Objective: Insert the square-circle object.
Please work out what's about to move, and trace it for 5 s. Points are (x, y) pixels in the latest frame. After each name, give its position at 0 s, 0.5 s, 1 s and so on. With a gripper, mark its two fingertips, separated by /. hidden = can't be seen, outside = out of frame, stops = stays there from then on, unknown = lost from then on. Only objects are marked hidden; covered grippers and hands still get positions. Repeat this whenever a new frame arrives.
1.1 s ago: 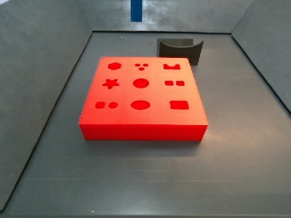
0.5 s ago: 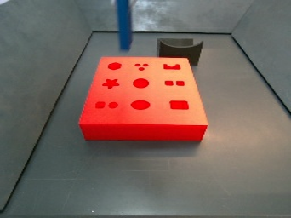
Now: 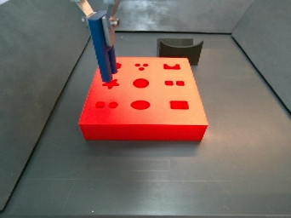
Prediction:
blue square-circle peg: (103, 46) (102, 54) (102, 62) (103, 69) (102, 72) (102, 74) (101, 77) (101, 80) (102, 81) (102, 84) (102, 90)
gripper: (115, 45)/(94, 42) (112, 56)/(97, 49) (108, 68)/(100, 58) (105, 75)/(104, 63) (99, 79)/(103, 67) (102, 81)/(105, 69) (101, 82)/(105, 70) (98, 86)/(102, 73) (101, 87)/(104, 75) (100, 90)/(103, 77) (102, 97)/(106, 84)

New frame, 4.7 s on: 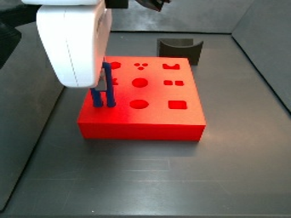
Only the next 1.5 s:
blue square-circle peg: (101, 86) (102, 92) (102, 98) (101, 102)
gripper: (100, 92)/(103, 79) (101, 100)/(106, 88) (101, 104)/(104, 91) (100, 110)/(104, 96)

